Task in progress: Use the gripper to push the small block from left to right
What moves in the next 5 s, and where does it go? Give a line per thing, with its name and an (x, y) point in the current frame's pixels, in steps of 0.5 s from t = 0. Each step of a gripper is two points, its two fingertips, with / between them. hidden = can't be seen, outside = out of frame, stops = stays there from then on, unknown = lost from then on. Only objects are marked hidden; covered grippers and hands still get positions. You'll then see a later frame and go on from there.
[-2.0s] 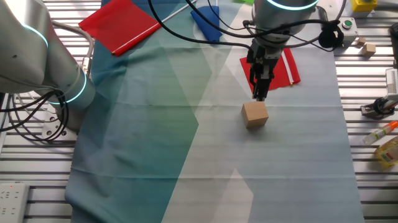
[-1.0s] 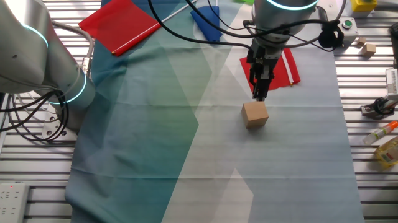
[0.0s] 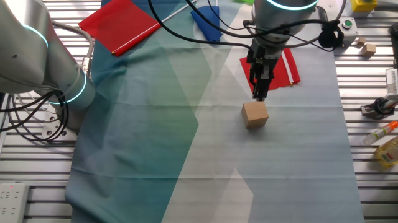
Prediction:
gripper: (253, 64)/(256, 96) (252, 65)/(256, 96) (252, 73)/(255, 90) (253, 81)/(253, 82) (253, 82)/(253, 82) (257, 82)/(257, 82) (267, 88)/(267, 88) (278, 95)/(278, 95) stops

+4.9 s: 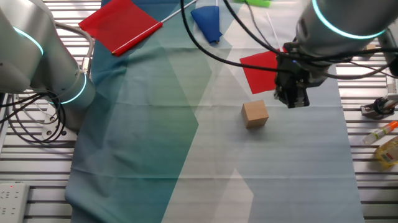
gripper: (278, 96)/(278, 96) (277, 96)/(277, 96) (276, 98)/(276, 98) (273, 121)/(273, 121) (266, 131)/(266, 131) (262, 132)/(262, 132) (258, 131)/(258, 131) stops

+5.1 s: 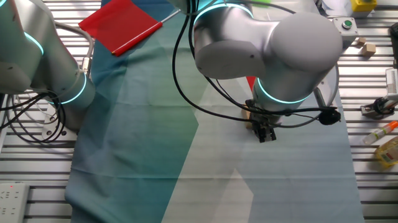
small wooden block: (255, 115) (255, 115) (255, 115) (255, 115) (255, 115) (255, 115) (255, 115) (255, 114) (254, 113) (253, 108) (251, 100)
gripper: (256, 131)/(256, 131) (256, 131)/(256, 131) (255, 131)/(255, 131) (253, 133)/(253, 133) (259, 134)/(259, 134) (262, 133)/(262, 133) (259, 135)/(259, 135) (258, 132)/(258, 132) (257, 127)/(257, 127) (256, 121)/(256, 121) (253, 113)/(253, 113)

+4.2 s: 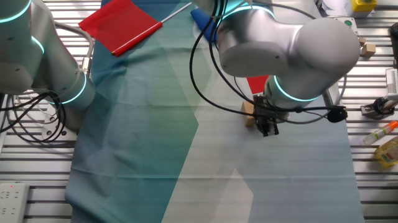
small wooden block: (254, 112) (252, 105) (250, 98) (248, 91) (247, 87) (246, 85) (246, 84) (246, 81) (245, 78) stops
gripper: (257, 125)/(257, 125) (254, 118)/(254, 118) (252, 111)/(252, 111) (251, 106)/(251, 106) (250, 103)/(250, 103) (250, 100)/(250, 100) (249, 97)/(249, 97) (248, 90)/(248, 90) stops

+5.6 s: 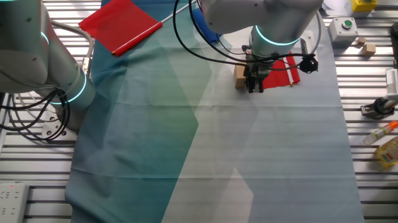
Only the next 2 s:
gripper: (248, 88)/(248, 88) (247, 91)/(247, 91) (244, 100)/(244, 100) (253, 100)/(253, 100) (251, 98)/(251, 98)

